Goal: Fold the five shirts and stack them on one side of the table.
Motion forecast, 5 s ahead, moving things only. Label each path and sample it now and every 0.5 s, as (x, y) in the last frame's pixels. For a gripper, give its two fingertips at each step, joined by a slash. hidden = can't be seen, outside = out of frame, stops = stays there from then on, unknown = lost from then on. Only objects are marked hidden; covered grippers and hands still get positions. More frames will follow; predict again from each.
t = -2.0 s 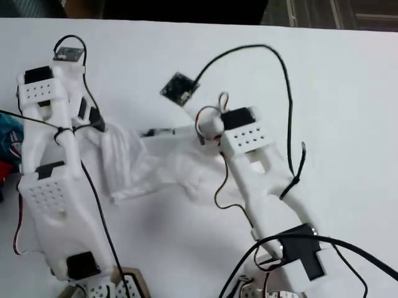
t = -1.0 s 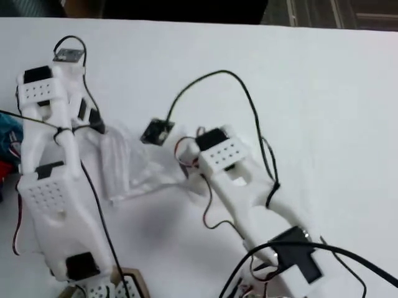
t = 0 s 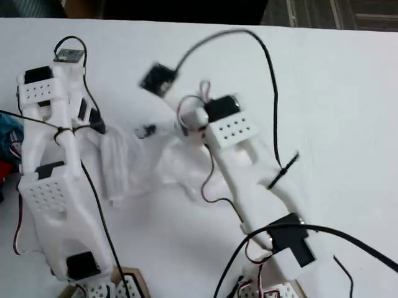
white printed T-shirt: (165, 161) (165, 159) (165, 159) (165, 159) (166, 158) (166, 158) (168, 157) (173, 153) (178, 148) (183, 147) (188, 147)
left gripper: (81, 138)/(103, 133) (81, 138)/(103, 133) (81, 138)/(103, 133) (81, 138)/(103, 133) (81, 138)/(103, 133) (81, 138)/(103, 133) (85, 139)/(107, 134) (105, 142)/(127, 140) (125, 144)/(147, 147) (144, 146)/(165, 150) (163, 147)/(182, 151)
right gripper: (185, 135)/(191, 130) (164, 130)/(170, 125) (180, 137)/(188, 129) (180, 149)/(193, 138) (186, 138)/(197, 129) (192, 127)/(200, 121) (201, 114)/(207, 111) (224, 97)/(230, 93) (247, 79)/(253, 75) (255, 74)/(261, 70) (253, 76)/(259, 73)

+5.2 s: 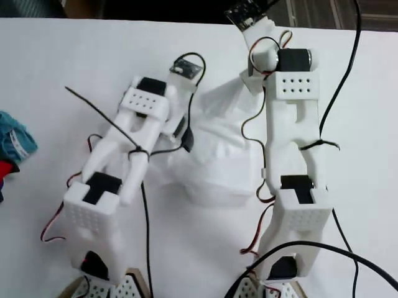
white printed T-shirt: (190, 147) (189, 147) (187, 146) (180, 141) (171, 134) (170, 139) (179, 128) (187, 122) (188, 134) (188, 150) (177, 144)
left gripper: (170, 148)/(188, 152) (169, 141)/(179, 143) (156, 138)/(162, 139) (112, 121)/(118, 122) (52, 93)/(59, 94) (12, 91)/(20, 90) (25, 105)/(32, 105) (19, 112)/(27, 111) (17, 120)/(25, 119) (18, 130)/(25, 129) (37, 114)/(44, 113)
right gripper: (252, 78)/(259, 74) (252, 78)/(259, 74) (253, 77)/(259, 74) (262, 67)/(268, 63) (284, 50)/(291, 46) (318, 55)/(324, 46) (330, 37)/(336, 26) (341, 30)/(346, 16) (342, 33)/(347, 19) (340, 38)/(345, 24) (299, 26)/(306, 18)

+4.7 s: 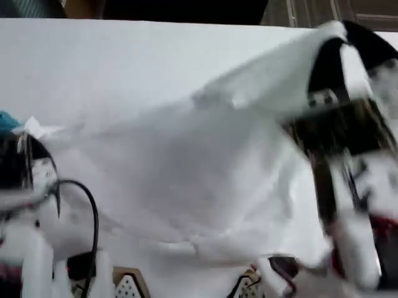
white printed T-shirt: (188, 156) (169, 135) (168, 139) (168, 142) (168, 143) (168, 143) (168, 145) (169, 149) (170, 154) (172, 162) (174, 169)
left gripper: (18, 133)/(26, 132) (50, 101)/(57, 101) (62, 107)/(68, 107) (58, 108)/(64, 108) (55, 112)/(62, 112) (53, 118)/(60, 118) (55, 121)/(61, 121) (61, 120)/(67, 120) (67, 125)/(73, 125) (71, 153)/(76, 154) (74, 181)/(79, 182)
right gripper: (340, 40)/(345, 25) (272, 17)/(280, 12) (264, 36)/(272, 32) (267, 45)/(274, 41) (269, 50)/(277, 46) (272, 53)/(279, 48) (270, 58)/(277, 53) (260, 65)/(266, 61) (253, 79)/(259, 75) (257, 119)/(264, 115) (262, 159)/(268, 155)

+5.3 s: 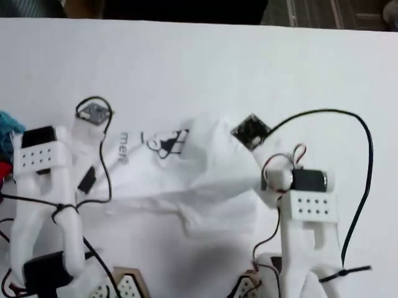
left gripper: (76, 197)/(81, 199) (71, 202)/(76, 204) (78, 214)/(84, 216) (76, 207)/(99, 208) (75, 183)/(97, 184) (75, 160)/(95, 160) (74, 140)/(92, 139) (74, 135)/(88, 132) (76, 129)/(86, 126) (90, 135)/(97, 135) (96, 141)/(103, 141)
right gripper: (264, 183)/(271, 179) (265, 201)/(272, 197) (263, 213)/(271, 209) (263, 212)/(287, 195) (253, 189)/(274, 175) (243, 166)/(262, 154) (234, 145)/(252, 136) (230, 134)/(248, 125) (225, 126)/(244, 117) (223, 128)/(235, 121) (229, 130)/(237, 125)

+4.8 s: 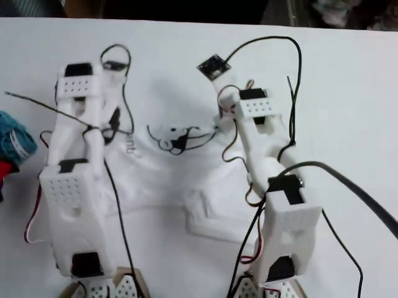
white printed T-shirt: (178, 176) (177, 171) (177, 170) (177, 170) (177, 171) (176, 172) (175, 173) (175, 174) (175, 174) (174, 172) (170, 168)
left gripper: (99, 144)/(106, 145) (91, 136)/(97, 136) (82, 126)/(88, 125) (90, 134)/(96, 134) (95, 141)/(101, 141) (92, 137)/(98, 137) (83, 130)/(89, 130) (81, 136)/(87, 136) (86, 160)/(92, 161) (92, 176)/(98, 178) (82, 172)/(88, 173)
right gripper: (222, 129)/(230, 124) (241, 131)/(246, 128) (241, 129)/(248, 125) (229, 151)/(237, 146) (214, 182)/(223, 175) (200, 212)/(209, 204) (221, 203)/(230, 197) (242, 192)/(251, 187) (246, 191)/(254, 186) (249, 183)/(256, 179) (246, 160)/(252, 157)

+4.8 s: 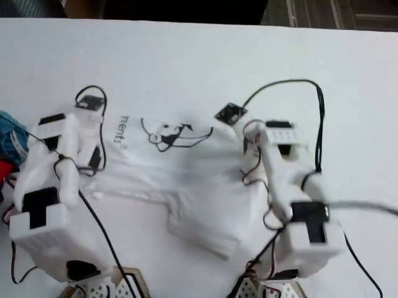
white printed T-shirt: (172, 170) (167, 164) (167, 164) (167, 164) (167, 164) (167, 164) (167, 164) (167, 164) (167, 163) (166, 161) (164, 154)
left gripper: (85, 174)/(91, 176) (77, 168)/(83, 169) stops
right gripper: (246, 171)/(252, 168) (247, 144)/(253, 141) (251, 145)/(257, 142) (255, 146)/(261, 143) (230, 136)/(241, 130) (196, 203)/(208, 192) (183, 232)/(194, 216) (176, 238)/(187, 223) (175, 231)/(183, 220) (176, 215)/(181, 210) (190, 179)/(195, 175)

